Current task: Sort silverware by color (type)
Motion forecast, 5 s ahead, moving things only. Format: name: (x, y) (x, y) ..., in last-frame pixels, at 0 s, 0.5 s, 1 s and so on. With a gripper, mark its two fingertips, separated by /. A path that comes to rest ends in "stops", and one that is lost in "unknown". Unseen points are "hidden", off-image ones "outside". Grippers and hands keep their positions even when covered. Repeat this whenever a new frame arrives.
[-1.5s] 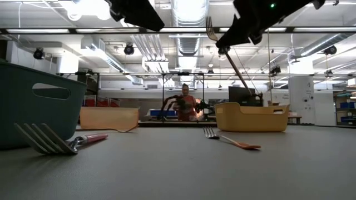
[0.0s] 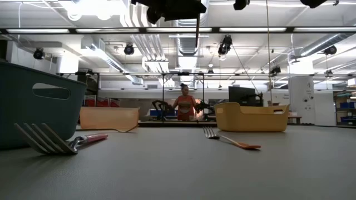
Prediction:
gold fork: (199, 11) (198, 10) (196, 9) (195, 10) (201, 19) (223, 48) (242, 84) (250, 98) (250, 102) (246, 106) (243, 107)
robot's left gripper: (199, 14)/(204, 10) (201, 12)/(201, 12) (200, 9)/(200, 9) (195, 16)/(195, 16) (193, 20)/(195, 19) (171, 30)/(175, 32) (149, 54)/(152, 57) (146, 40)/(148, 41) (141, 13)/(142, 12) stops
robot's right gripper: outside outside outside outside (190, 4)/(190, 4) (211, 49)/(211, 49) (239, 90)/(239, 90) (245, 104)/(245, 104) (243, 106)/(243, 106) (241, 112)/(241, 112) (239, 112)/(239, 112)

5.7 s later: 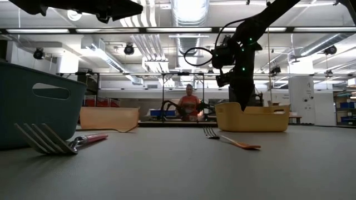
gold fork: hidden hidden hidden hidden hidden hidden (253, 106) (256, 103) (261, 103) (260, 109) (257, 116)
yellow basket: (253, 117) (253, 117) (253, 117) (253, 117) (253, 117) (253, 117) (255, 117) (259, 117) stops
robot's left gripper: (142, 11)/(143, 9) (143, 18)/(144, 13) (150, 37)/(152, 30) (154, 30)/(156, 23) stops
robot's right gripper: (241, 114)/(241, 114) (237, 94)/(238, 95) (238, 78)/(239, 79) (249, 107)/(250, 107) (240, 115)/(241, 115) (235, 117)/(236, 117) (236, 111)/(236, 111) (244, 105)/(244, 105) (254, 102)/(254, 102) (243, 109)/(243, 109) (244, 109)/(245, 109)

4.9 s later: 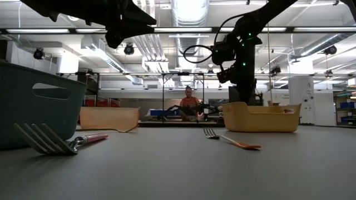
yellow basket: (261, 117) (261, 117) (261, 117) (260, 117) (260, 117) (257, 117) (252, 117) (248, 118) (244, 118) stops
robot's left gripper: (154, 30)/(156, 24) (154, 30)/(156, 24) (154, 30)/(156, 24) (154, 30)/(156, 24) (154, 31)/(155, 25) (153, 31)/(155, 25) (153, 31)/(155, 25) (153, 34)/(155, 27) (135, 63)/(138, 60) (111, 91)/(110, 92) (116, 94)/(119, 92)
robot's right gripper: (244, 109)/(245, 109) (243, 109)/(244, 109) (235, 107)/(236, 107) (224, 104)/(224, 104) (246, 105)/(246, 105) (236, 119)/(236, 119) (225, 121)/(225, 120) (215, 105)/(215, 105) (216, 82)/(217, 82) (219, 76)/(219, 76) (218, 71)/(219, 72)

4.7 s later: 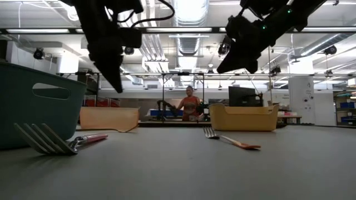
red-handled fork: (70, 141) (70, 141) (70, 141) (70, 141) (70, 141) (72, 141) (81, 142) (83, 142) (86, 142) (107, 141) (128, 140)
teal basket: (38, 106) (38, 106) (38, 106) (38, 106) (36, 107) (34, 108) (30, 107) stops
robot's left gripper: (120, 92)/(120, 92) (114, 87)/(116, 83) (126, 74)/(121, 69) (134, 85)/(121, 83) (110, 111)/(87, 112) (112, 141)/(75, 144) (133, 122)/(101, 126) (128, 133)/(92, 137) (123, 135)/(85, 139) (154, 133)/(124, 142) (145, 128)/(115, 134)
robot's right gripper: (218, 72)/(218, 72) (219, 70)/(219, 70) (228, 61)/(228, 61) (233, 60)/(233, 60) stops

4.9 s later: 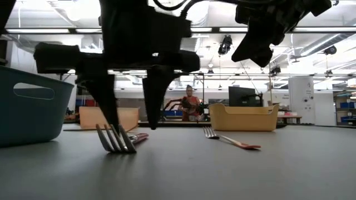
red-handled fork: (127, 140) (128, 140) (129, 139) (153, 140) (162, 137) (166, 136) (167, 137) (167, 137) (167, 137) (168, 136) (174, 134)
robot's left gripper: (151, 128)/(121, 135) (156, 135)/(126, 142) (150, 141)/(130, 145) (153, 142)/(151, 142) (164, 119)/(163, 119) (149, 24)/(149, 24) (158, 36)/(158, 36) (164, 98)/(164, 98) (165, 134)/(161, 139) (167, 138)/(165, 143) (166, 133)/(166, 134)
robot's right gripper: (233, 59)/(233, 60) (234, 60)/(234, 60) (233, 59)/(233, 60) (234, 59)/(234, 59) (236, 60)/(236, 61) (236, 60)/(235, 60) (235, 69)/(235, 70) (231, 71)/(231, 72) (227, 68)/(227, 68) stops

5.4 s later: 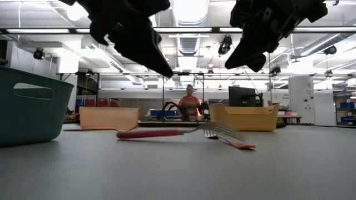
red-handled fork: (179, 133) (181, 134) (182, 134) (182, 134) (178, 134) (177, 134) (176, 126) (174, 93) (157, 51) (140, 9) (152, 1)
orange-handled fork: (229, 141) (229, 141) (229, 141) (229, 141) (229, 141) (229, 141) (225, 140) (214, 140) stops
robot's left gripper: (172, 76)/(172, 76) (167, 82)/(167, 82) (182, 102)/(182, 102) (185, 124)/(185, 129) (187, 125)/(188, 129) (177, 132)/(176, 135) (173, 148)/(173, 149) (173, 92)/(173, 92) outside outside outside
robot's right gripper: (227, 67)/(227, 67) (226, 66)/(226, 66) (226, 66)/(226, 66) (226, 66)/(226, 67) (226, 67)/(226, 67) (226, 68)/(226, 68) (226, 68)/(226, 68) (225, 69)/(225, 69) (207, 24)/(207, 25) outside outside

